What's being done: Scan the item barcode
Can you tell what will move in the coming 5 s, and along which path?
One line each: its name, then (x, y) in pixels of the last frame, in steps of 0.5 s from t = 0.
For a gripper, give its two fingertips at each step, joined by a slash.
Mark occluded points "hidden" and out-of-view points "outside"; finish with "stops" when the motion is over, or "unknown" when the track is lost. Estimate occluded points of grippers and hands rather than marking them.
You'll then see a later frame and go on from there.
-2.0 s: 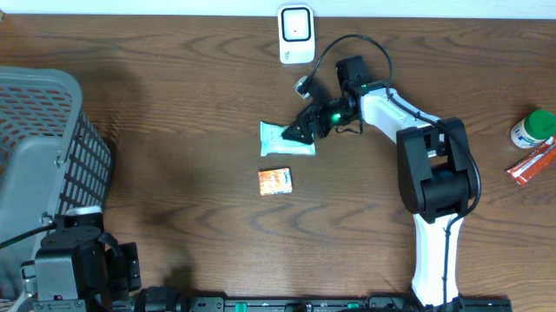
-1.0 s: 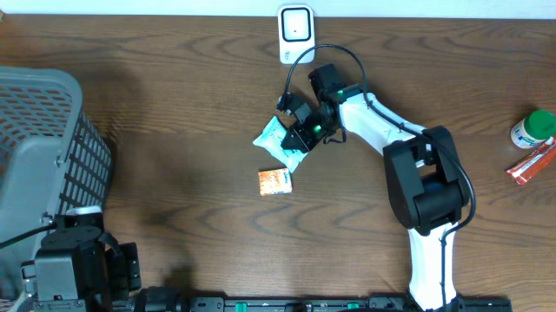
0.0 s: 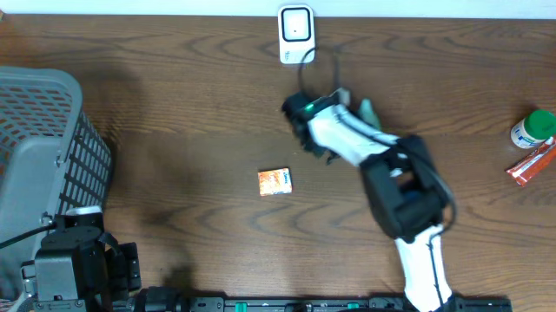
teal wipes packet: (366, 119) (335, 151) (332, 162) (330, 173) (327, 184) (327, 187) (327, 191) (325, 182) (321, 171) (317, 159) (317, 159)
small orange tissue pack: (275, 181) hidden hidden hidden (246, 197) stops
robot's right gripper: (366, 128)/(367, 128) (294, 176)/(302, 156) (329, 138)/(329, 138) (342, 143)/(342, 143) (340, 165)/(340, 165) (322, 162)/(322, 162) (306, 165)/(316, 162) (312, 183)/(330, 184) (329, 224)/(329, 224) (325, 185)/(325, 185) (310, 170)/(339, 194)

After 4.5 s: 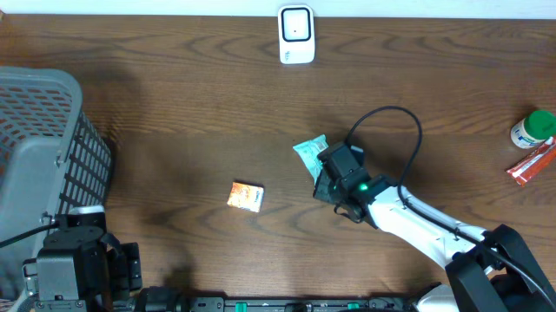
teal wipes packet: (317, 159) (317, 159) (317, 158) (316, 149) (326, 159) (324, 168) (323, 169) (320, 157) (322, 155) stops
robot's right gripper: (325, 185)/(325, 185) (310, 170)/(339, 194) (320, 165)/(335, 201) (312, 150)/(317, 181) (322, 180)/(322, 180) (339, 188)/(344, 192) (329, 184)/(348, 217) (314, 160)/(323, 194) (336, 174)/(336, 174) (333, 180)/(348, 191) (327, 159)/(357, 156)

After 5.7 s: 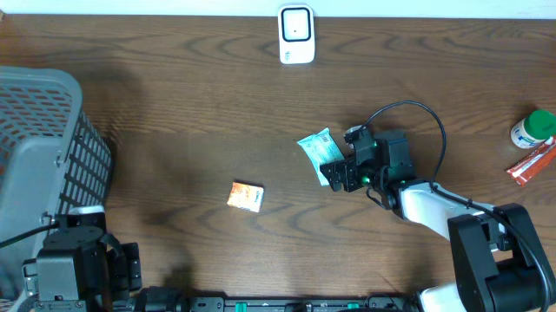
teal wipes packet: (325, 157) (323, 154) (320, 145) (323, 142) (328, 141) (360, 23) (355, 25) (330, 46) (320, 45) (313, 43) (321, 36)
robot's right gripper: (320, 169)/(348, 160) (333, 169)/(341, 167) (336, 167)/(337, 167) (347, 157)/(348, 156) (345, 151)/(346, 151) (367, 40)/(368, 40) (353, 20)/(354, 19) (334, 46)/(334, 45) (314, 41)/(313, 41) (317, 33)/(316, 32) (319, 33)/(319, 32)

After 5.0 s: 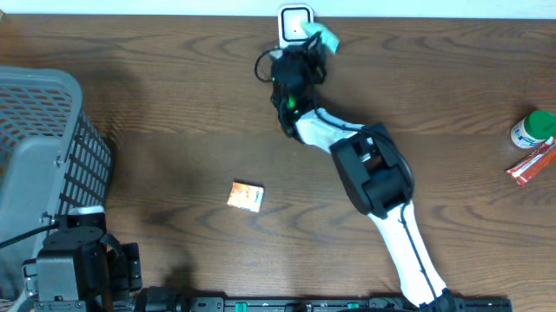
teal wipes packet: (321, 36) (322, 67) (330, 80) (331, 81) (331, 81) (331, 81) (331, 81) (331, 81) (333, 80) (327, 66) (306, 43)
robot's right gripper: (319, 33)/(319, 32) (285, 54)/(285, 54) (289, 51)/(286, 41) (272, 37)/(274, 9) outside (459, 43)/(495, 9) (351, 78)/(394, 70) (306, 91)/(344, 86) (306, 83)/(341, 75) (334, 79)/(334, 79) (287, 73)/(287, 73)

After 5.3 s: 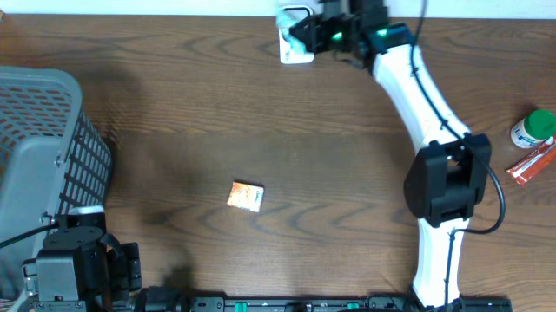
teal wipes packet: (293, 29) (303, 27) (313, 25) (314, 23) hidden (292, 113) (303, 126) (306, 129) (306, 129) (354, 139) (460, 141)
robot's right gripper: (290, 23)/(290, 23) (300, 25)/(300, 25) (323, 15)/(323, 15) (333, 9)/(333, 9) outside outside (324, 61)/(371, 68) (292, 107)/(325, 130) (284, 122)/(314, 136) (331, 137)/(345, 142) (479, 119)/(492, 129)

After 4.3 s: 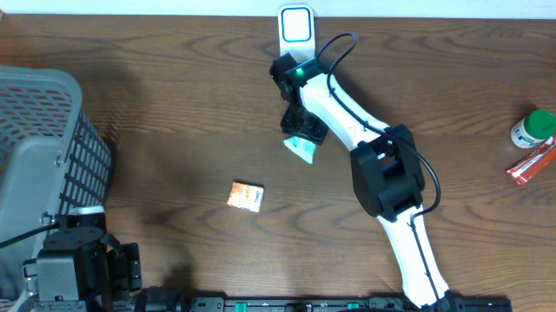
teal wipes packet: (304, 139) (410, 140) (517, 142) (538, 170) (551, 202) (554, 211) stops
small orange tissue pack: (246, 197) (246, 197) (246, 197) (246, 197) (246, 197) (246, 197) (246, 197) (246, 197) (244, 200) (255, 201) (269, 201)
robot's right gripper: (295, 132)/(314, 140) (404, 119)/(417, 126) (530, 135)/(542, 146) outside (475, 93)/(503, 129) (262, 134)/(308, 143) (221, 186)/(264, 190) (222, 189)/(264, 192) (222, 191)/(254, 193) (242, 205)/(264, 206) (262, 194)/(288, 197)

